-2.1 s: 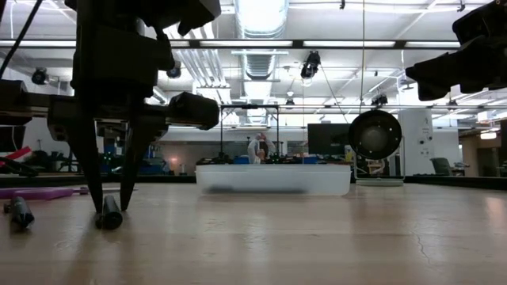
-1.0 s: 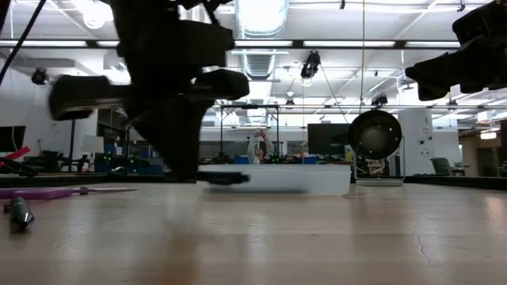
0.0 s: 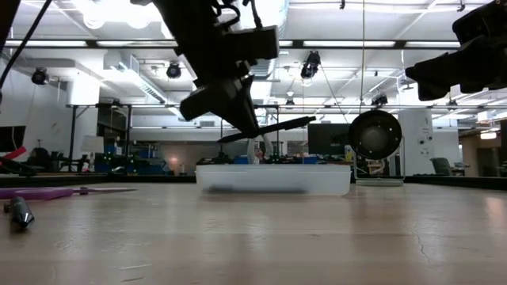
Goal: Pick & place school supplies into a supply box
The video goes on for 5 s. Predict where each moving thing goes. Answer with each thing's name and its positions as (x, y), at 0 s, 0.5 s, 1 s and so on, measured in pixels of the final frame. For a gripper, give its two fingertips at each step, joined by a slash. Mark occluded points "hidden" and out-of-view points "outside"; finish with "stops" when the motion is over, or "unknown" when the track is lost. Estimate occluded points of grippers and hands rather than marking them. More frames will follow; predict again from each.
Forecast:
black marker: (267, 130) (264, 134) (260, 153) (257, 176) (255, 189) stops
robot's left gripper: (256, 132)/(256, 133) (256, 136)/(255, 137) (246, 148)/(246, 149) (257, 142)/(256, 147) (245, 144)/(241, 149) (222, 144)/(215, 149) (152, 155)/(138, 157) (84, 171)/(62, 173) (32, 190)/(3, 191) (22, 218)/outside (15, 222)/(6, 223)

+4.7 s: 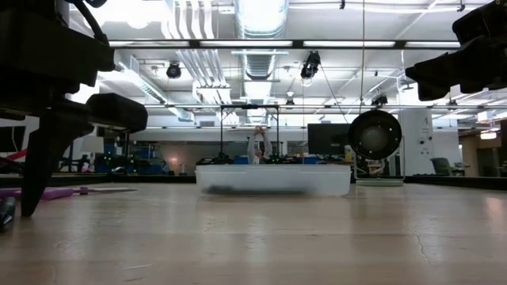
black marker: (6, 213) (20, 215) (126, 173) (209, 141) (251, 127) (266, 119) (270, 121) (272, 122) (272, 123) (271, 124) (271, 140)
robot's left gripper: (21, 222)/outside (15, 222)/(9, 223) (110, 187)/(107, 188) (208, 140)/(207, 141) (248, 130)/(248, 131) (264, 123)/(264, 124) (263, 131)/(262, 132) (273, 120)/(272, 121) (272, 124)/(272, 125) stops

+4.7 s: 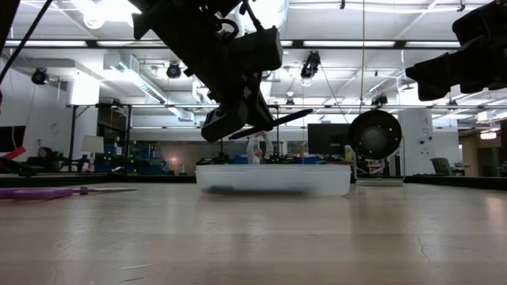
black marker: (271, 124) (270, 151) (270, 177) (269, 188) stops
robot's left gripper: (270, 124)/(270, 125) (271, 123)/(270, 127) (270, 123)/(270, 127) (264, 124)/(262, 128) (253, 133)/(250, 138) (189, 139)/(184, 140) (147, 154)/(139, 156) (122, 164)/(109, 166) (19, 155)/outside outside outside

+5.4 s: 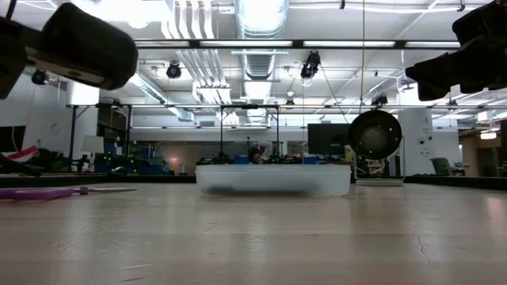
orange utility knife: hidden hidden hidden hidden (66, 161) (180, 128) (231, 123) (268, 128) (273, 135) (269, 143) (272, 149)
robot's left gripper: outside outside outside outside (116, 150)/(116, 150) (241, 106)/(241, 106) (287, 116)/(287, 116) (321, 106)/(321, 106) (318, 118)/(318, 118) (319, 118)/(319, 118) (313, 120)/(314, 121)

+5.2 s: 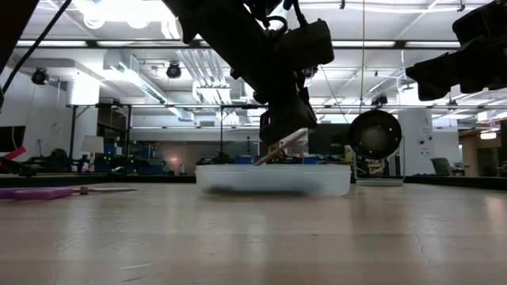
orange utility knife: (274, 152) (270, 174) (268, 187) stops
robot's left gripper: (313, 120)/(313, 123) (313, 120)/(313, 124) (311, 119)/(311, 123) (258, 128)/(257, 130) (217, 135)/(213, 138) (115, 138)/(104, 140) outside outside outside outside outside

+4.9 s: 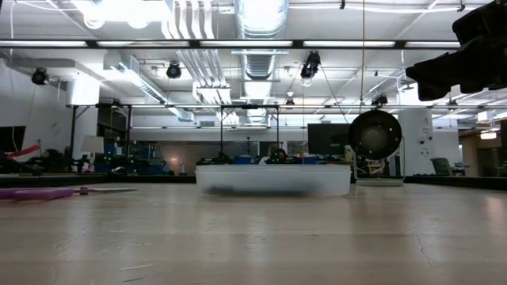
robot's left gripper: outside outside outside outside outside outside outside (106, 141)/(105, 142) (131, 155)/(129, 155) (156, 183)/(119, 191) (130, 190)/(89, 196)

